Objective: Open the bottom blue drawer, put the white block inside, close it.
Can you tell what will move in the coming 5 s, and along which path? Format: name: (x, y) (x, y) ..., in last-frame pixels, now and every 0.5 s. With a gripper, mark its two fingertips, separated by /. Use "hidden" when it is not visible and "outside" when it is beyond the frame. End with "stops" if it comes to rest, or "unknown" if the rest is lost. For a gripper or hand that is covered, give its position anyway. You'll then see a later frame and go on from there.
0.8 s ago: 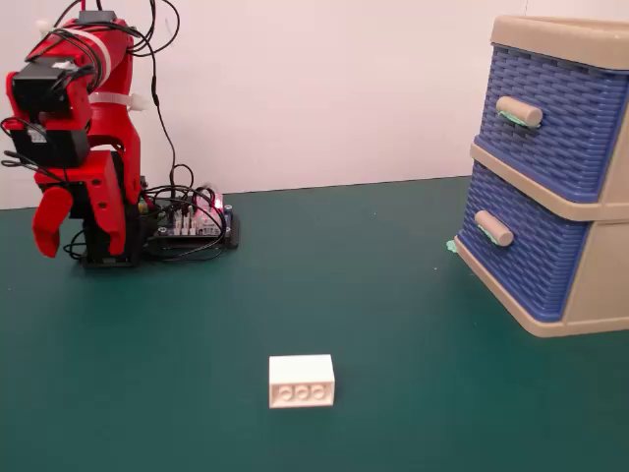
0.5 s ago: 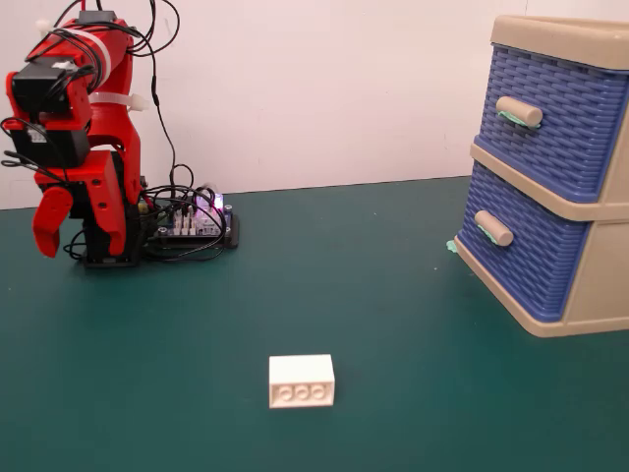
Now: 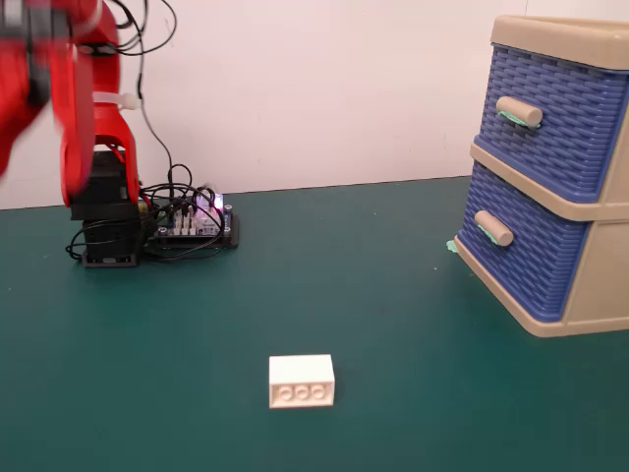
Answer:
blue plastic drawer: (576, 233) (576, 233) (576, 233) (576, 233) (576, 233) (565, 234) (499, 237) (469, 239) stops
red robot gripper: (0, 179)/(73, 194) (279, 273)/(339, 247) (383, 279)/(418, 235) (470, 277)/(486, 220) (490, 251)/(506, 202) (484, 250)/(497, 225) (395, 250)/(409, 226) (324, 224)/(359, 178) (218, 242)/(268, 222) (250, 325)/(287, 295) (277, 394)/(304, 355)

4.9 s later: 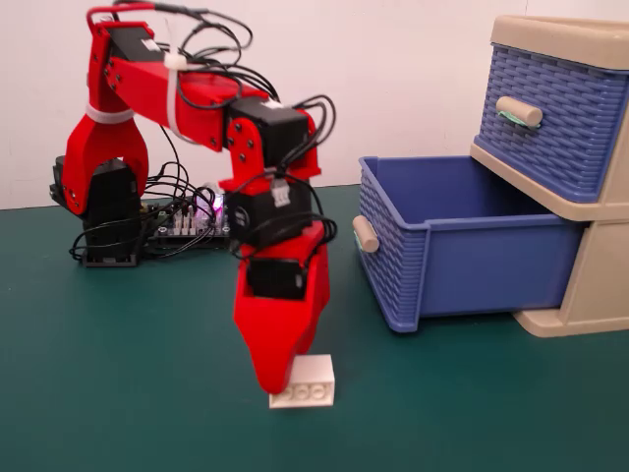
white toy block: (302, 381) (305, 384) (308, 388) (354, 246) (412, 68) (424, 125) hidden hidden hidden hidden hidden
blue plastic drawer: (469, 239) (469, 239) (469, 239) (469, 239) (469, 239) (469, 239) (469, 239) (481, 238) (544, 235) (576, 233) (576, 233)
red robot gripper: (275, 391)/(303, 354) (283, 404)/(310, 361) (291, 416)/(316, 369) (338, 273)/(369, 228) (397, 95)/(432, 53) (396, 137)/(437, 105) (330, 121)/(390, 90) (279, 174)/(344, 161) (414, 245)/(466, 221) (391, 225)/(446, 200) (114, 147)/(196, 148)

